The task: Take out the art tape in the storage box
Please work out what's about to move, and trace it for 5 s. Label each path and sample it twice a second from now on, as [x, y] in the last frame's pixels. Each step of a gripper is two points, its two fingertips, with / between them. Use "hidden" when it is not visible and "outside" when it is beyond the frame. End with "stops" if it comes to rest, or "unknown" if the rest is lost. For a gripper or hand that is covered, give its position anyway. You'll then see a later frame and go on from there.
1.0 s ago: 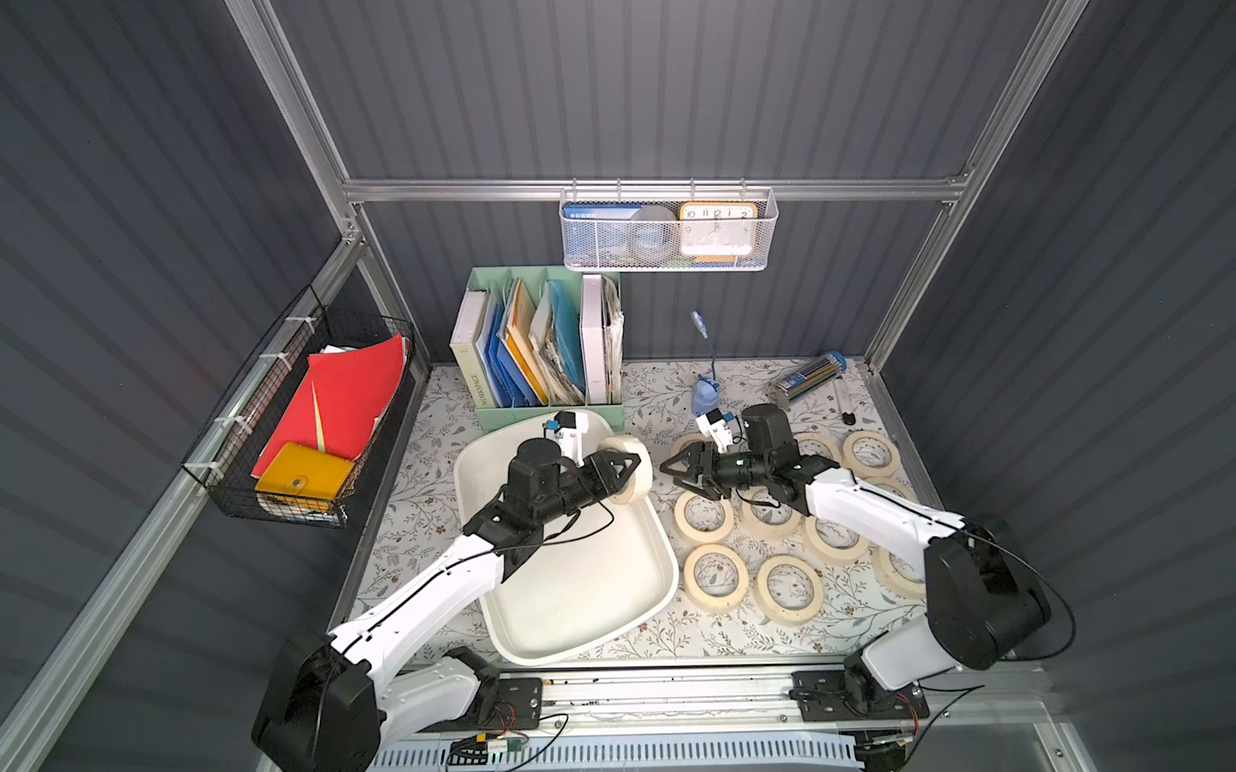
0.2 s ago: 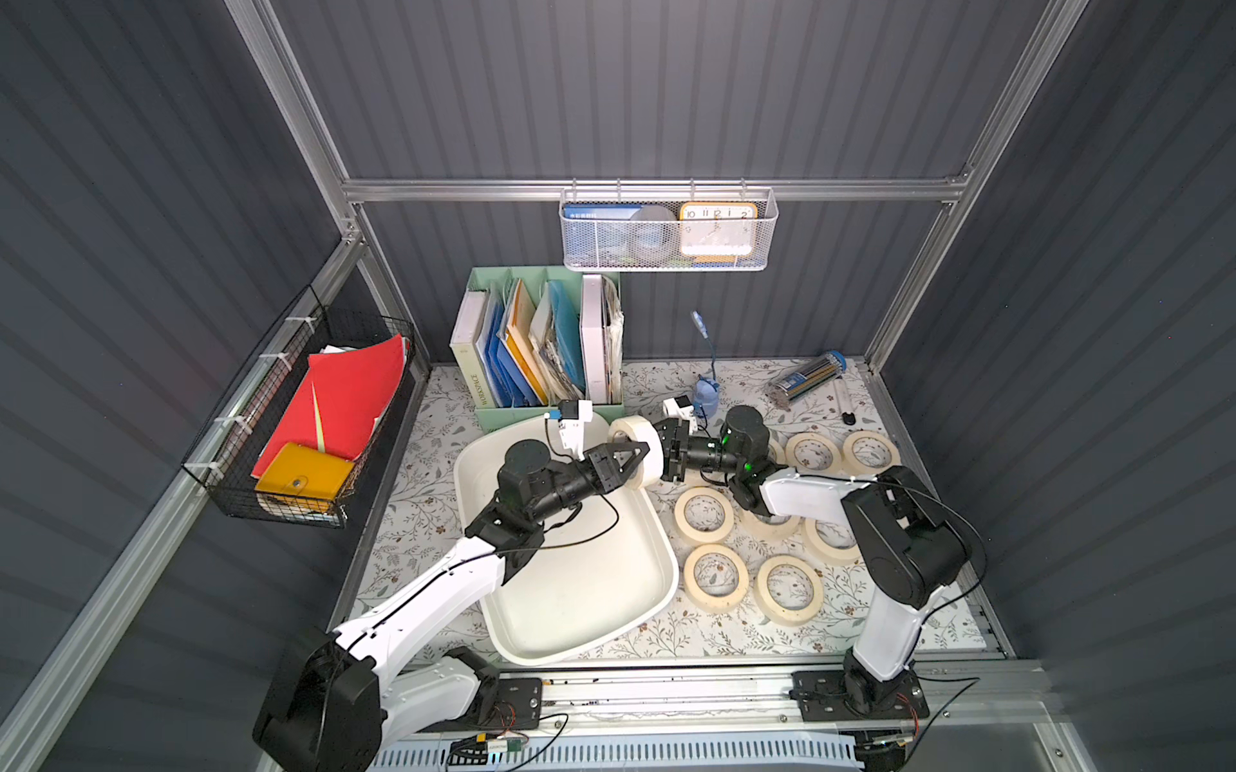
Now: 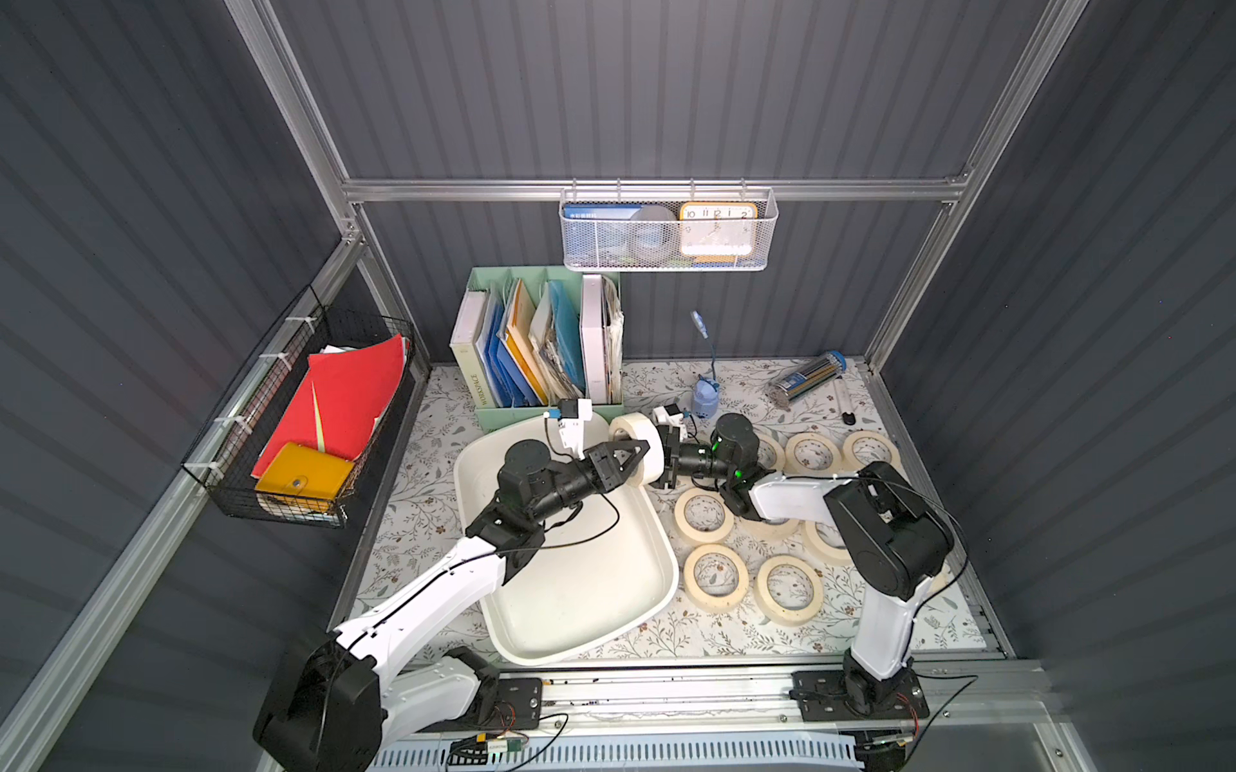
cream art tape roll: [637, 448] [635, 450] [639, 454] [747, 470] [852, 564] [855, 579] [852, 569] [850, 560] [844, 554] [848, 567] [848, 567]
robot's left gripper: [643, 446]/[648, 445] [642, 447]/[647, 447] [633, 446]/[656, 447] [612, 438]/[648, 446] [617, 440]/[654, 448] [619, 443]/[654, 452] [616, 446]/[651, 456] [613, 447]/[648, 456] [614, 448]/[649, 457] [617, 448]/[651, 456] [575, 435]/[621, 439]
robot's right gripper: [620, 448]/[621, 465] [614, 455]/[615, 469] [633, 464]/[635, 468] [769, 461]/[779, 465] [886, 590]/[900, 595] [878, 598]/[892, 601] [881, 589]/[895, 591] [874, 577]/[887, 579] [860, 559]/[882, 566] [850, 536]/[874, 545] [797, 506]/[850, 520]

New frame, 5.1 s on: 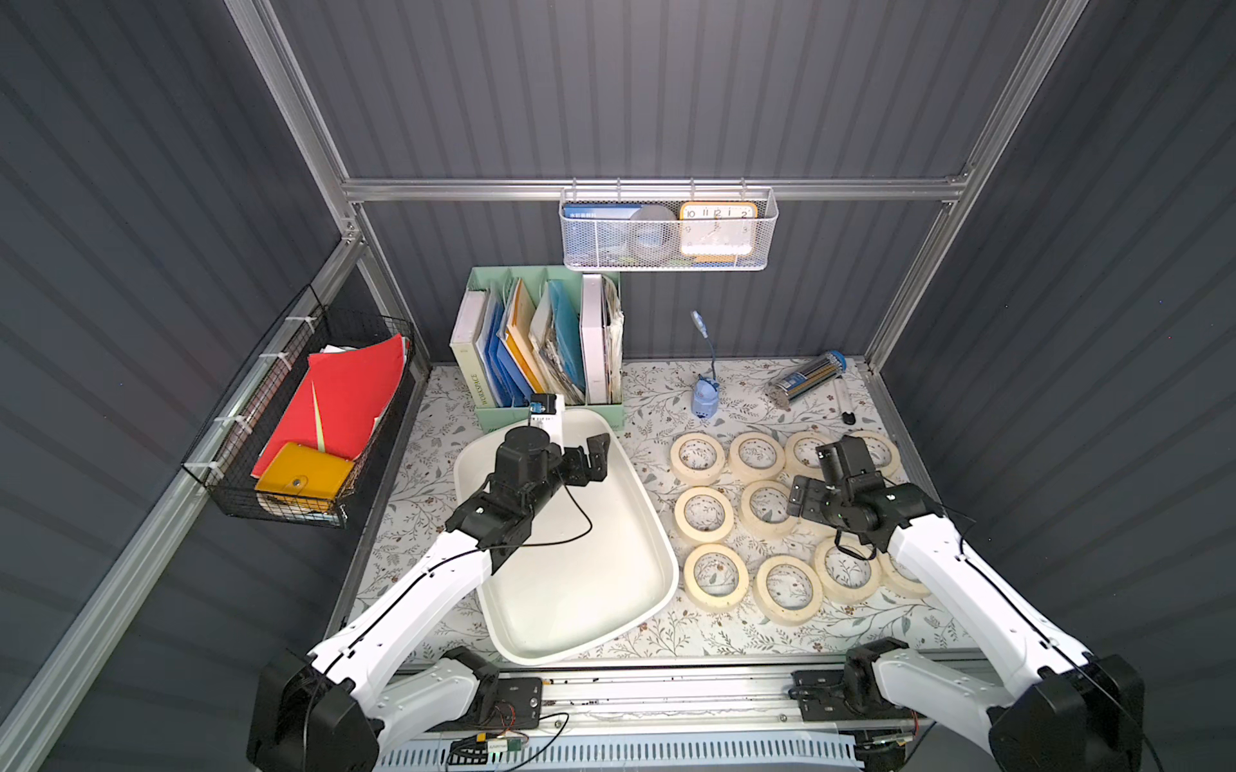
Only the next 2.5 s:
robot's left gripper: [559, 433]/[607, 435] [483, 471]/[528, 460] [472, 457]/[516, 447] [467, 466]/[510, 457] stops
robot's right gripper: [797, 497]/[849, 510] [809, 476]/[857, 489] [802, 466]/[848, 476] [802, 470]/[847, 479] [803, 455]/[848, 463] [800, 455]/[846, 462]

